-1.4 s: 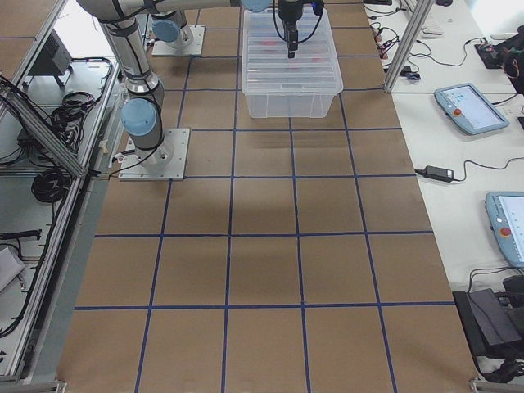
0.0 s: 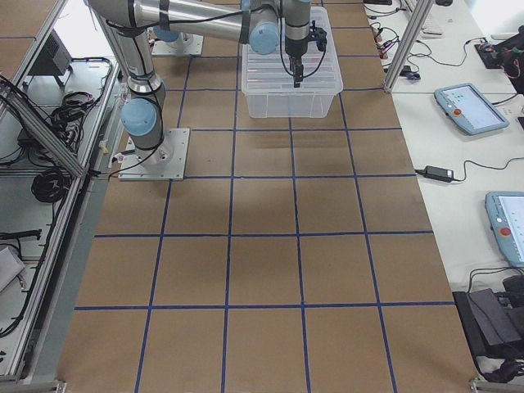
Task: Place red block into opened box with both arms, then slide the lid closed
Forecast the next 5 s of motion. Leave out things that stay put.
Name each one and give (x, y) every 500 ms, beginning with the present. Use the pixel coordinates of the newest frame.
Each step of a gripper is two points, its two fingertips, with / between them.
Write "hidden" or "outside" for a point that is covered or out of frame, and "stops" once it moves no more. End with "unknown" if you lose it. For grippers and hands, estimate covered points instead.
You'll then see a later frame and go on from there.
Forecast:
clear plastic lid: (290, 48) (290, 50) (290, 51) (291, 56) (292, 64) (294, 73) (294, 77) stops
robot's left gripper: outside outside outside outside (292, 10)/(285, 15) (287, 17)/(281, 22) (285, 20)/(282, 23) (290, 8)/(288, 10) outside (300, 4)/(298, 7) (295, 19)/(293, 23)
robot's right gripper: (293, 70)/(297, 86) (295, 84)/(299, 100) (297, 92)/(300, 107) (298, 101)/(303, 116) (300, 111)/(305, 127) (302, 121)/(308, 137) (301, 129)/(308, 146) (305, 119)/(312, 137) (298, 69)/(305, 85) (288, 48)/(288, 65) (286, 49)/(286, 65)

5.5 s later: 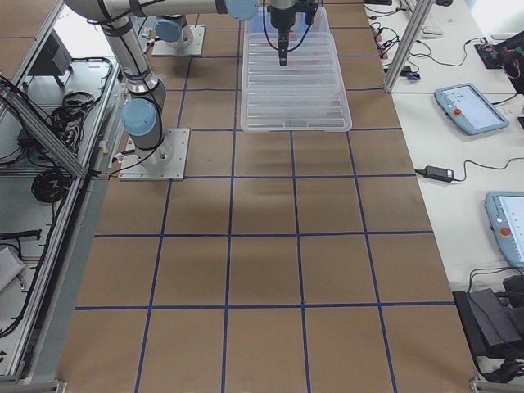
clear plastic lid: (294, 80) (294, 80) (294, 80) (294, 80) (294, 80) (294, 80) (294, 80) (294, 77) (294, 68) (294, 59) (293, 52)
robot's left gripper: (287, 32)/(286, 36) (285, 38)/(284, 42) (289, 29)/(289, 38) (295, 7)/(294, 16) outside outside stops
robot's right gripper: (283, 49)/(283, 65) (281, 50)/(281, 66) (281, 50)/(281, 66) (283, 55)/(283, 72) (286, 86)/(288, 105) (277, 126)/(280, 146) (277, 137)/(280, 157) (279, 138)/(282, 158) (286, 128)/(290, 147) (290, 113)/(292, 131) (289, 103)/(292, 120)

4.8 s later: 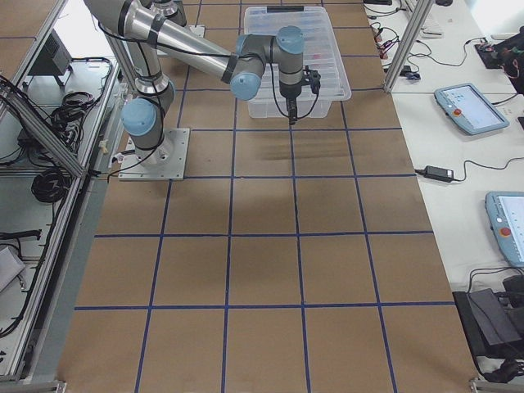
robot's right gripper: (290, 107)/(292, 124) (288, 100)/(292, 117) (287, 97)/(291, 113) (287, 94)/(292, 110) (281, 71)/(286, 87) (273, 56)/(276, 72) (282, 50)/(284, 66) stops

